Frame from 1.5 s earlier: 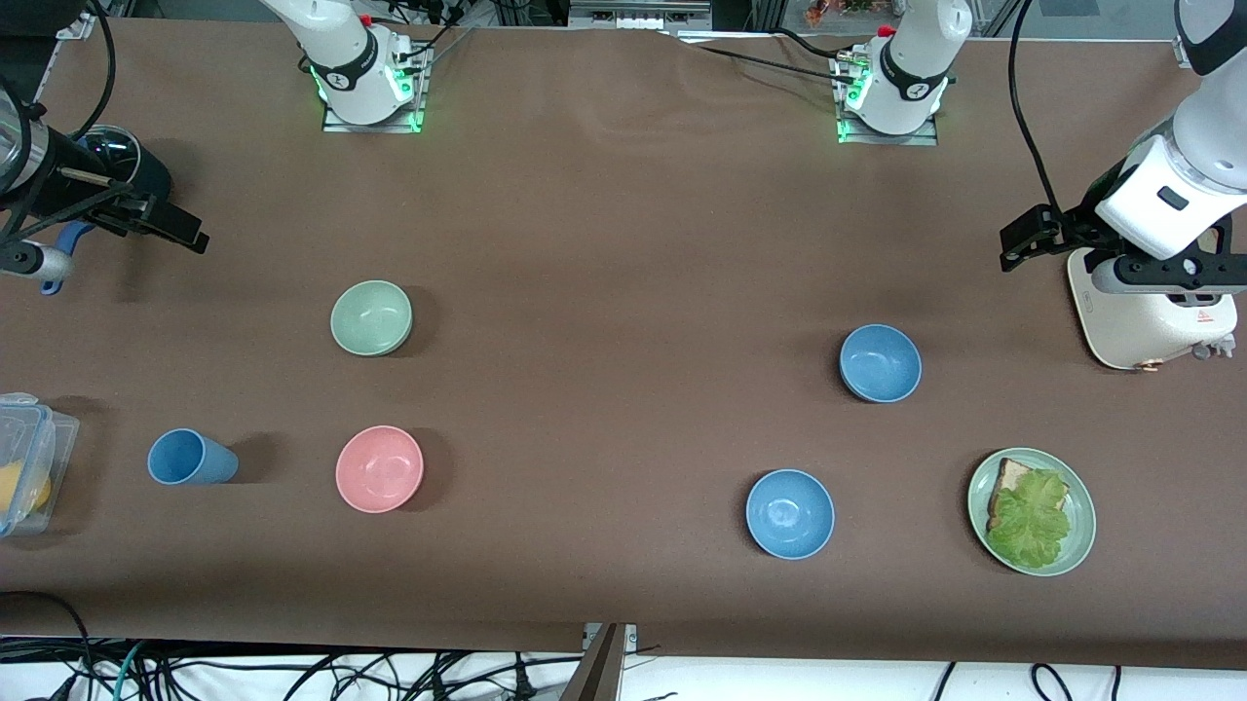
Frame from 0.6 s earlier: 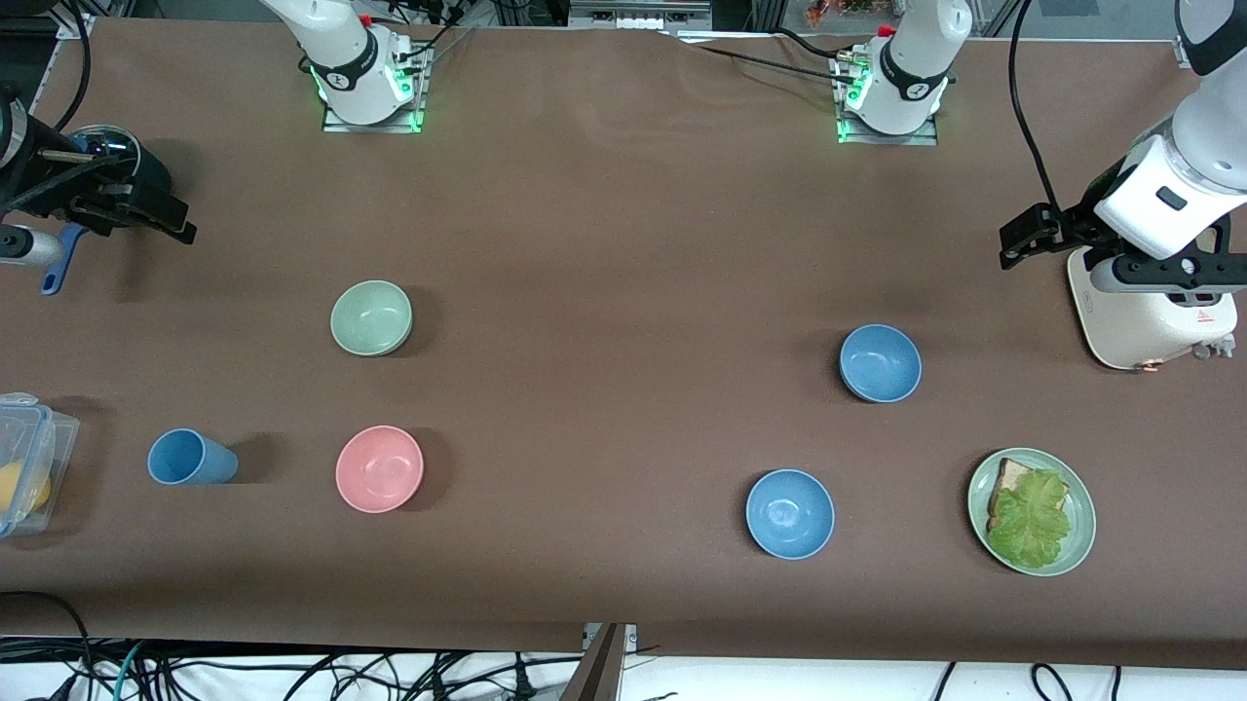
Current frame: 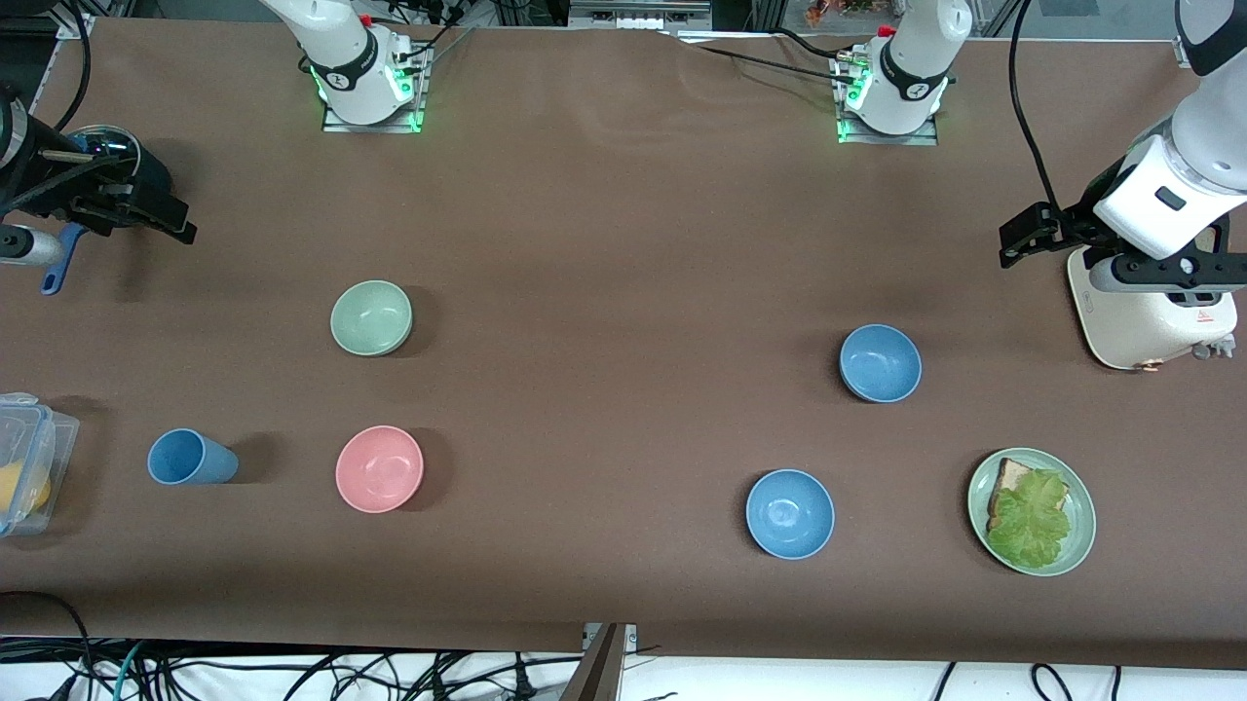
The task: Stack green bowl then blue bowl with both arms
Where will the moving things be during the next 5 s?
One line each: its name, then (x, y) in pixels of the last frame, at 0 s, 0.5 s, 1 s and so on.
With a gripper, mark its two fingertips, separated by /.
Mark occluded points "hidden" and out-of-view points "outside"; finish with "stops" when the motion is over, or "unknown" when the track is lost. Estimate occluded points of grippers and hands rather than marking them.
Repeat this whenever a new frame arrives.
green bowl: (370, 317) (370, 317) (370, 317) (370, 317) (370, 317) (370, 317) (370, 317) (386, 323) (428, 328) (579, 320) (686, 311)
robot's right gripper: (115, 230)/(189, 237) (115, 230)/(189, 237) (115, 230)/(189, 237) (117, 230)/(191, 237) (212, 295)/(274, 300) (289, 313)/(339, 318) (321, 331)/(355, 334) (347, 330)/(349, 330) (374, 334)/(377, 334) (560, 328)/(562, 328) (652, 307)/(654, 307)

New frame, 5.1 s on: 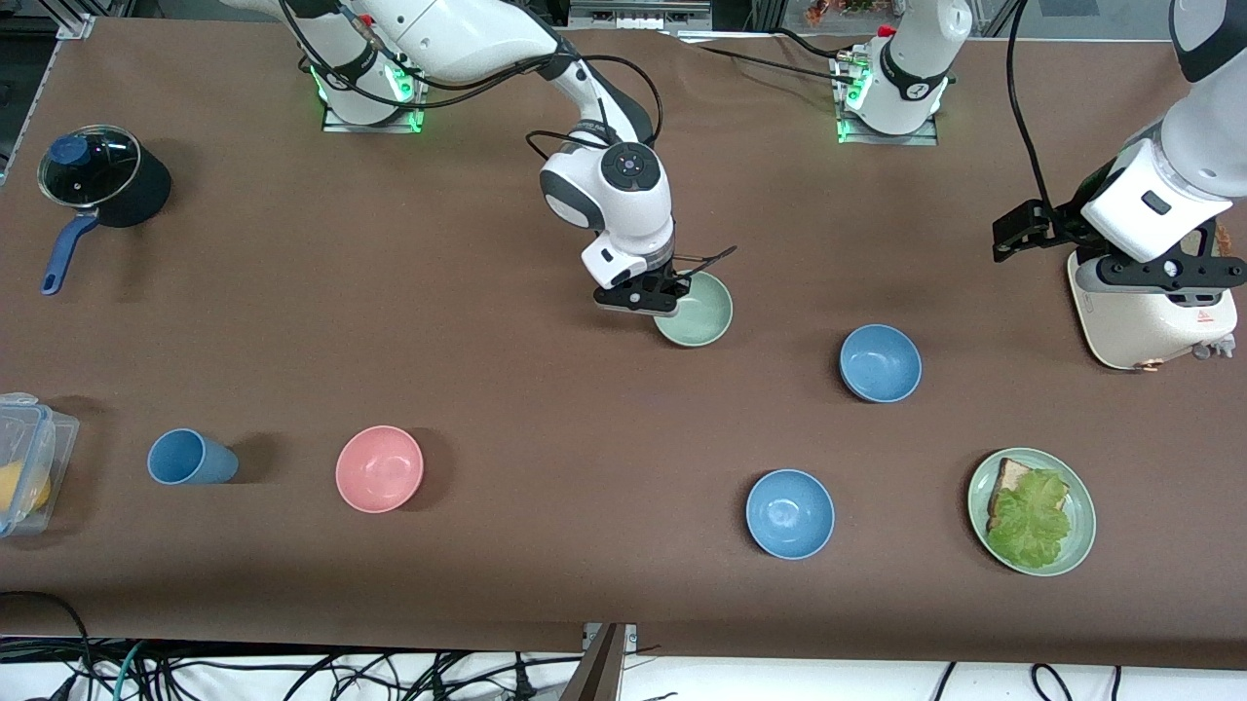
blue bowl: (879, 362) (879, 362) (879, 362) (879, 362) (879, 362) (877, 362) (866, 358) (824, 343) (783, 327) (712, 304) (690, 303)
robot's left gripper: (998, 254)/(1075, 256) (998, 254)/(1075, 256) (985, 267)/(1059, 269) (936, 350)/(999, 355) (907, 372)/(960, 380) (892, 364)/(930, 372) (903, 368)/(906, 368) (913, 371)/(915, 372) (834, 341)/(836, 342) (742, 311)/(745, 312) (724, 308)/(726, 309)
robot's right gripper: (654, 306)/(657, 306) (637, 314)/(671, 319) (497, 340)/(554, 357) (285, 367)/(342, 388) (155, 291)/(223, 307) (149, 283)/(216, 300) (122, 283)/(191, 303) (147, 285)/(213, 301) (143, 293)/(209, 305) stops

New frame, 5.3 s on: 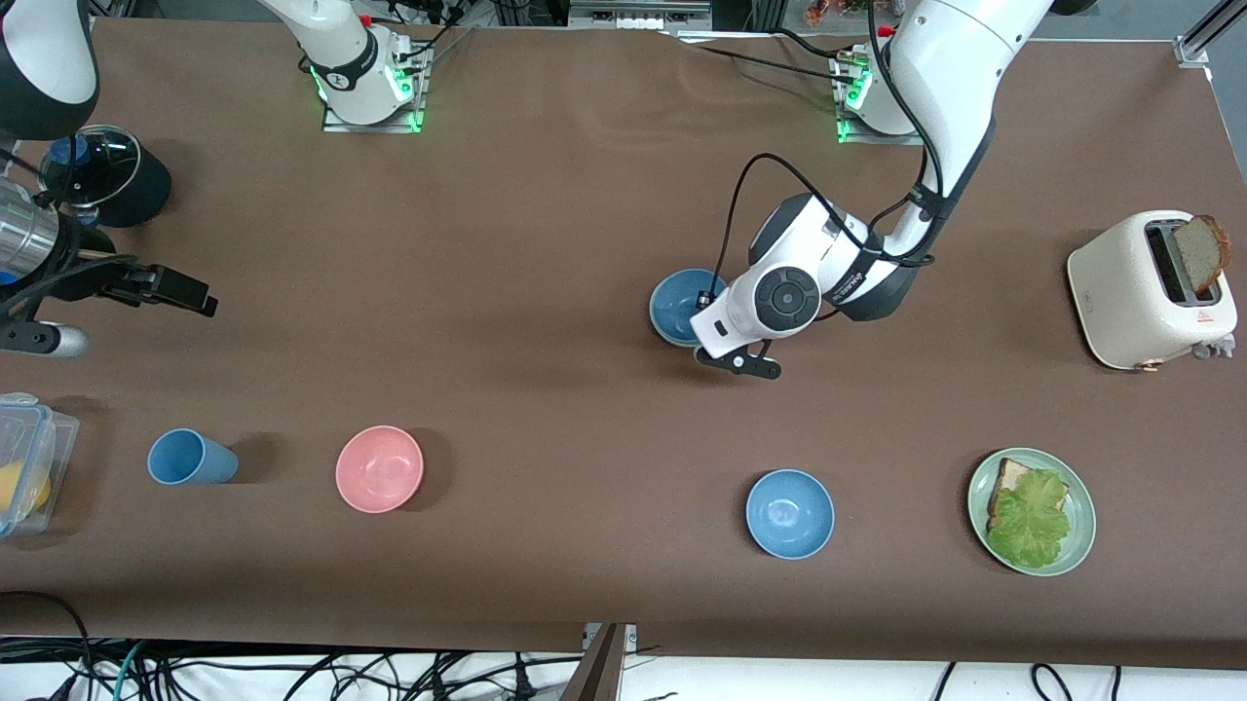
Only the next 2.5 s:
robot's left gripper: (724, 309)/(733, 311) (713, 313)/(759, 320) (833, 322)/(899, 321) (979, 310)/(1051, 314) (996, 270)/(1072, 273) (1004, 256)/(1081, 259)

